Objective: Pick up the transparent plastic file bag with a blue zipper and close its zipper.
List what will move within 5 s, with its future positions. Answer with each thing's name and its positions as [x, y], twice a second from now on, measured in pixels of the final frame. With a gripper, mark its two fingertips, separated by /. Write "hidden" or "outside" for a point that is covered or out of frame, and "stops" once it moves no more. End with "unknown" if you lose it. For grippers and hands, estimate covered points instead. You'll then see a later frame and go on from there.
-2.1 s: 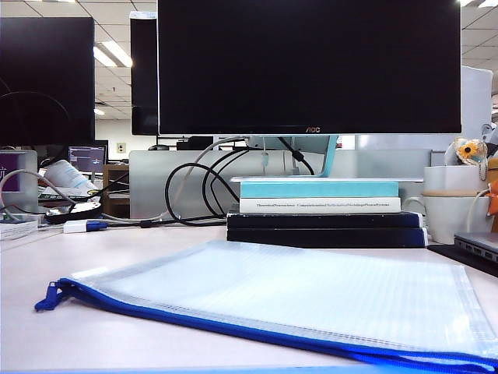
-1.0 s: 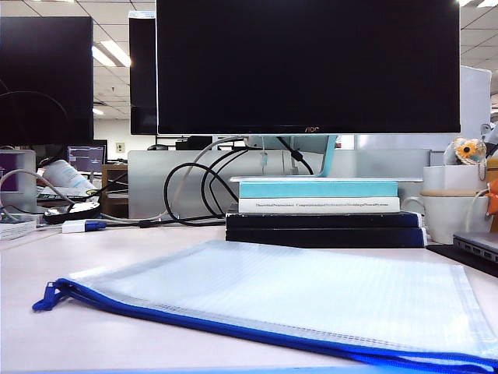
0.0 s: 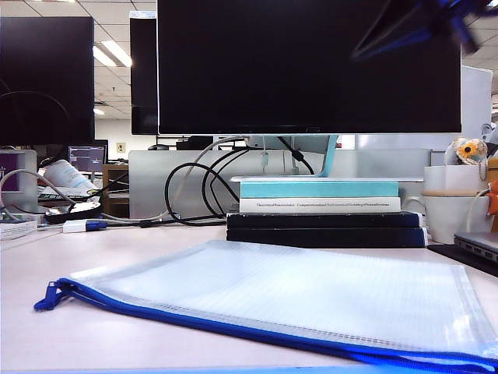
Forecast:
transparent file bag with blue zipper: [296, 296] [296, 296] [297, 296] [302, 295] [308, 278] [305, 240] [327, 214] [333, 203] [341, 189] [350, 154] [350, 129]
robot's left gripper: outside [52, 193]/[53, 193] [70, 250]/[79, 257] [84, 248]/[85, 248] [149, 122]/[150, 120] [190, 22]/[191, 19] outside outside [199, 34]/outside outside outside
robot's right gripper: [358, 64]/[360, 67] [298, 111]/[300, 113] [276, 130]/[282, 135] [278, 133]/[288, 141] [240, 99]/[271, 142] [198, 47]/[226, 80] [188, 36]/[218, 70] [198, 56]/[201, 60] [210, 44]/[213, 48] outside/[228, 1] outside

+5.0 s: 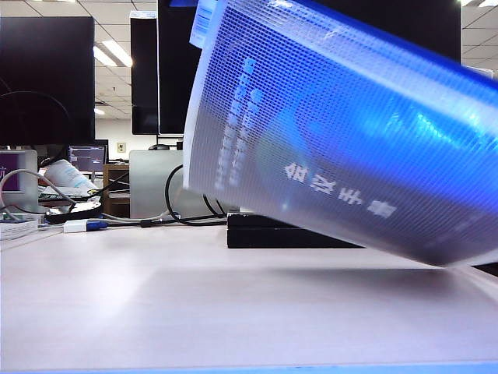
transparent file bag with blue zipper: [350, 129] [336, 129] [324, 152] [294, 161] [263, 173] [275, 150] [302, 135] [311, 140] [295, 159] [274, 154] [255, 146]
robot's left gripper: outside outside outside [207, 11]/[204, 8] [161, 9]/[157, 4] outside outside outside outside [193, 12]/[191, 9] [179, 2]/outside
robot's right gripper: outside outside outside/[283, 17] outside/[276, 19] outside/[270, 25] outside/[258, 20] outside/[252, 18] outside [260, 40]/[262, 43] [322, 116]/[324, 117] [411, 174]/[414, 173]

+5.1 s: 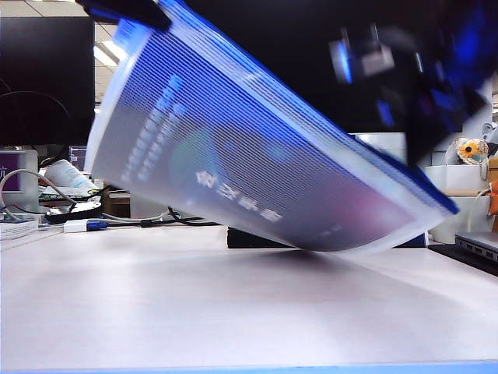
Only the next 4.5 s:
transparent file bag with blue zipper: [253, 146] [230, 158] [171, 286] stops
robot's left gripper: outside [144, 19]/[142, 17] [151, 44]/[148, 29] [108, 56]/[121, 44] outside outside outside outside outside outside
robot's right gripper: [422, 186]/[424, 185] [470, 236]/[473, 235] [340, 170]/[397, 191] [362, 47]/[412, 80] outside outside outside outside outside outside

